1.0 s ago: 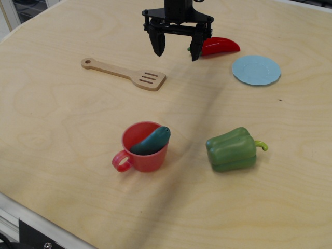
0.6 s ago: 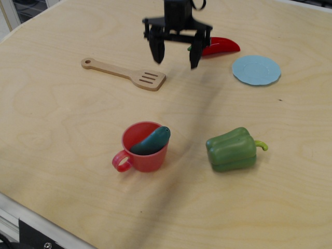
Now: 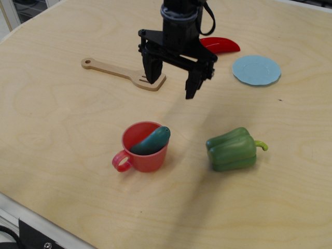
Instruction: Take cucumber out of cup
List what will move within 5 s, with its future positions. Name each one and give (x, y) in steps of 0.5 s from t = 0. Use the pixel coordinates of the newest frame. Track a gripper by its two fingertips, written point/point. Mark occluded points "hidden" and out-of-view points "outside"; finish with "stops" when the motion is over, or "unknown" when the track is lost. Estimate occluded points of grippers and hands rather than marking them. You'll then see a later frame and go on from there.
teal toy cucumber: (151, 143) (151, 143) (151, 143) (151, 142) (149, 141) (148, 135) (146, 108) (179, 79) (204, 82) (229, 96) (244, 109)
black robot gripper: (151, 84)/(188, 99) (140, 112)/(179, 132) (130, 133)/(170, 155) (134, 135)/(170, 154) (142, 139)/(163, 149) (140, 131)/(161, 140) (138, 101)/(160, 108) (170, 72)/(192, 77) (198, 75)/(217, 80) (220, 86)/(245, 95) (227, 94)/(263, 108)

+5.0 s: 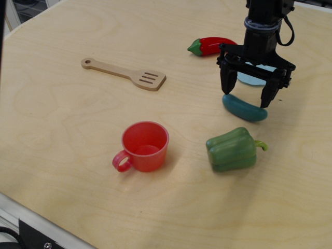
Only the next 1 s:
black robot gripper: (227, 94)/(263, 108) (222, 88)/(260, 101) (211, 59)/(251, 70)

